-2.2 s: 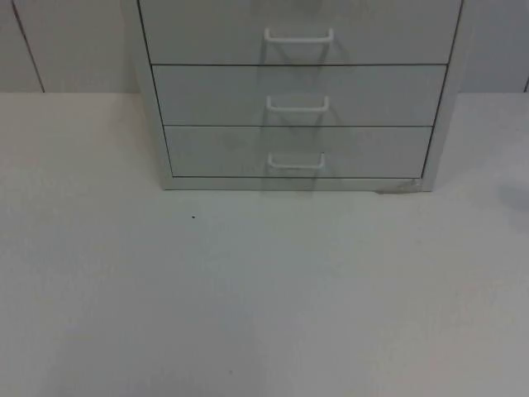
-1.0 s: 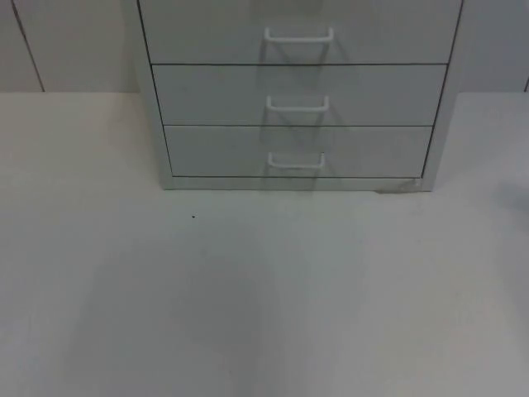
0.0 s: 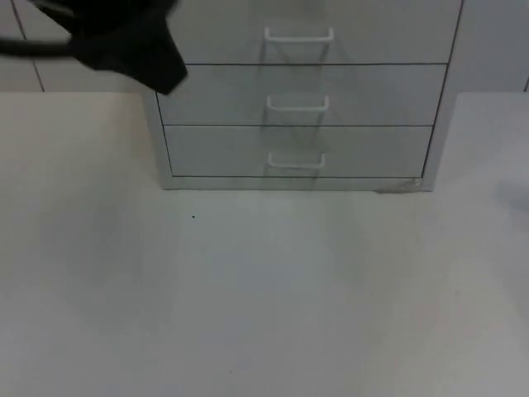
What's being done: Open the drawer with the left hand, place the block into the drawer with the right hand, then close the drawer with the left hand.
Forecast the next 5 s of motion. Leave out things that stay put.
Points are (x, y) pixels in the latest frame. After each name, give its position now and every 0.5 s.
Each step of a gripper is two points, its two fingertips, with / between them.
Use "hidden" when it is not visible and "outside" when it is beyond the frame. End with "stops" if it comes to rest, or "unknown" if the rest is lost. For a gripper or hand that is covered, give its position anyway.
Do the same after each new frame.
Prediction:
grey drawer with white handle: (298, 151) (298, 151) (298, 151) (298, 151) (298, 151) (298, 151) (298, 154) (300, 175) (305, 204) (304, 213) (301, 215)
left gripper: (116, 21)/(167, 7) (231, 176)/(290, 159) (270, 213)/(321, 215) (276, 198)/(311, 199) (281, 183)/(302, 183) (286, 167)/(293, 167) (290, 171)/(297, 171) (294, 216)/(301, 216) (303, 276)/(310, 276) (284, 297)/(311, 300) (268, 306)/(319, 315)

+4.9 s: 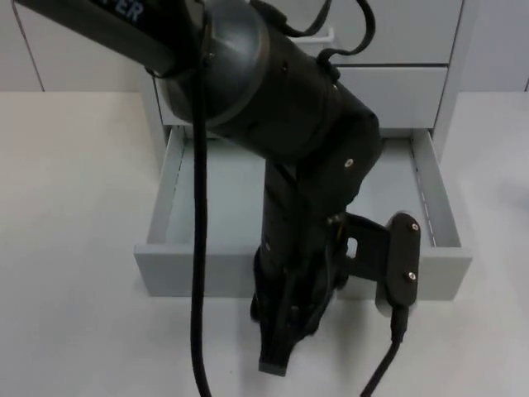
left gripper: (263, 304)/(311, 312) (291, 314)/(350, 327) (298, 198)/(369, 198) outside outside (54, 45)/(114, 12) outside outside outside outside outside

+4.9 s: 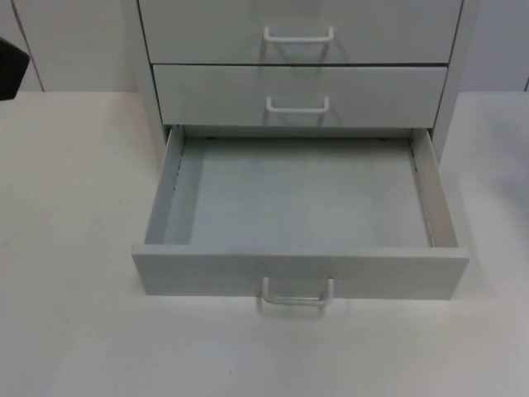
blue block: hidden hidden hidden (342, 169) (328, 205) (325, 214) stops
left gripper: outside outside outside outside outside outside outside outside outside (12, 132)/(62, 79) (84, 198)/(138, 139)
right gripper: outside outside outside (322, 175)/(363, 160) (309, 212)/(350, 199) (291, 223)/(365, 203) (344, 181)/(418, 163) (416, 127)/(479, 114) (474, 84)/(527, 74) outside outside

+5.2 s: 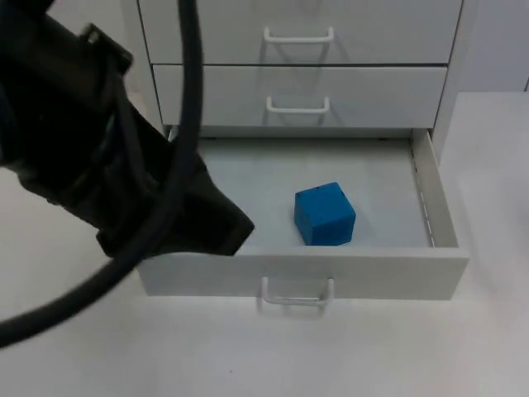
grey drawer with white handle: (300, 215) (300, 215) (300, 215) (300, 208) (298, 189) (298, 172) (298, 157) (298, 151) stops
blue block: (325, 214) (325, 214) (325, 214) (324, 203) (323, 174) (322, 151) hidden hidden hidden hidden hidden
left gripper: (120, 232)/(176, 170) (164, 251)/(217, 208) (209, 271)/(259, 247) (238, 268)/(284, 255) (243, 230)/(285, 217) (248, 196)/(286, 183) (255, 176)/(289, 163) (263, 170)/(296, 155) (271, 171)/(307, 153) outside outside

